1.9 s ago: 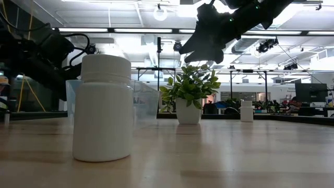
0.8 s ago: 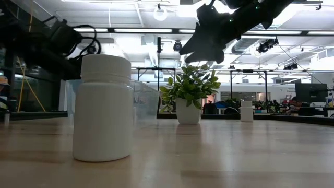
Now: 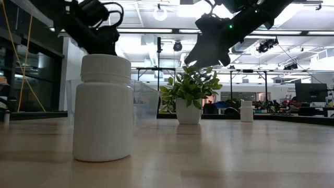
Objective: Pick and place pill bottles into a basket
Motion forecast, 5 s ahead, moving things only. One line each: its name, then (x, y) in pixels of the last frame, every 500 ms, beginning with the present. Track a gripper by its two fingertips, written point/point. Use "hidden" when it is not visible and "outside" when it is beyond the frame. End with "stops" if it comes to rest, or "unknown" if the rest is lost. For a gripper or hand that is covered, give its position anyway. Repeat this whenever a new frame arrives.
small white pill bottle: hidden (130, 45) (133, 54) (134, 71) (133, 79) hidden hidden hidden hidden hidden hidden
clear plastic basket: (112, 102) (112, 102) (112, 102) (112, 102) (112, 102) (109, 102) (101, 102) stops
robot's left gripper: (122, 73)/(125, 68) (131, 46)/(133, 41) (136, 56)/(139, 49) (134, 74)/(135, 72) (129, 91)/(128, 91) (123, 97)/(120, 98) (120, 105)/(115, 108) (119, 106)/(114, 109) (119, 106)/(112, 110) (117, 89)/(112, 90) (132, 51)/(137, 37)
robot's right gripper: (185, 64)/(191, 69) (187, 48)/(191, 55) (205, 45)/(208, 49) (208, 51)/(211, 54) (208, 51)/(211, 55) (209, 52)/(212, 55) (210, 54)/(213, 57) stops

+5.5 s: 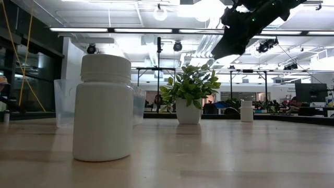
large white pill bottle: (103, 108) (103, 108) (103, 108) (103, 108) (103, 108) (103, 108) (102, 108) (104, 107) (112, 95) (100, 36) (105, 32)
robot's left gripper: outside outside (124, 42)/outside (106, 58)/(78, 8) (99, 67)/(72, 44) (108, 99)/(95, 104) (114, 125)/(105, 140) (116, 124)/(108, 136) (115, 123)/(104, 132) (122, 53)/(108, 45) (106, 35)/(94, 30)
robot's right gripper: (211, 54)/(213, 58) (214, 57)/(216, 61) (217, 60)/(219, 64) (220, 62)/(221, 66) (220, 62)/(222, 67) (221, 63)/(223, 67) (221, 63)/(223, 68) (221, 63)/(223, 68) (221, 63)/(223, 68) (222, 66)/(225, 69) (222, 66)/(225, 69)

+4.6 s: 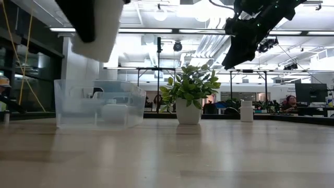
large white pill bottle: (98, 24) (107, 34) (115, 44) (114, 53) (102, 68) (101, 86) (101, 94) (98, 103) (94, 112) stops
robot's left gripper: (110, 49)/(95, 43) (107, 39)/(96, 35) (118, 55)/(110, 51) (115, 63)/(108, 59) (106, 76)/(97, 72) (101, 96)/(91, 94) (103, 100)/(91, 98) (102, 98)/(89, 96) (135, 62)/(136, 60) (123, 35)/(123, 34) (100, 35)/(100, 33)
robot's right gripper: (222, 66)/(225, 69) (223, 66)/(225, 70) (224, 68)/(227, 70) (222, 67)/(225, 68) (222, 67)/(225, 69) (222, 67)/(225, 69) (222, 67)/(225, 69) (222, 67)/(225, 69) (222, 67)/(225, 69) (216, 51)/(217, 56) (236, 44)/(240, 48)

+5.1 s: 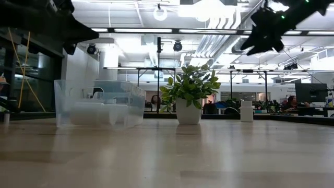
small white pill bottle: (247, 111) (247, 111) (247, 111) (247, 111) (247, 111) (247, 111) (247, 111) (247, 110) (244, 108) (241, 96) (238, 70)
robot's left gripper: (98, 36)/(98, 34) (93, 38)/(92, 37) (92, 41)/(92, 39) (92, 43)/(91, 42) (91, 44)/(91, 43) (91, 46)/(91, 45) (90, 47)/(90, 46) (90, 48)/(90, 47) (90, 49)/(90, 48) (87, 56)/(87, 55) (87, 56)/(87, 55)
robot's right gripper: (241, 49)/(246, 54) (245, 76)/(252, 80) (247, 95)/(257, 95) (245, 108)/(255, 106) (240, 113)/(252, 111) (239, 117)/(253, 116) (238, 114)/(251, 115) (240, 114)/(249, 115) (240, 114)/(246, 115) (231, 93)/(236, 96) (229, 58)/(233, 65)

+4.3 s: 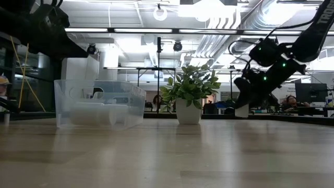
small white pill bottle: (242, 107) (239, 80) (236, 54) (229, 38) (205, 20) (172, 16) (145, 24) (127, 50) (118, 70) (121, 82) (123, 89)
robot's left gripper: (87, 56)/(87, 55) (87, 56)/(87, 55) (86, 55)/(86, 53) (87, 51)/(86, 48) (87, 50)/(86, 48) (87, 52)/(86, 51) (84, 58)/(84, 57) stops
robot's right gripper: (234, 108)/(240, 110) (230, 71)/(235, 76) (227, 43)/(230, 51) (222, 27)/(224, 37) (195, 13)/(199, 22) (163, 5)/(166, 16) (129, 11)/(133, 22) (113, 42)/(117, 51) (106, 63)/(111, 71) (113, 78)/(118, 83) (113, 82)/(117, 86)

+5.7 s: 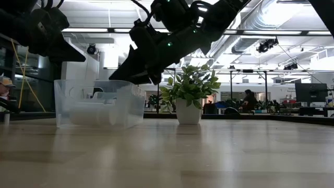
robot's right gripper: (111, 79)/(117, 84) (108, 43)/(115, 50) (184, 51)/(182, 62) (254, 28)/(241, 46) outside/(284, 24) outside/(332, 47) outside outside outside outside (317, 89)/(304, 92)

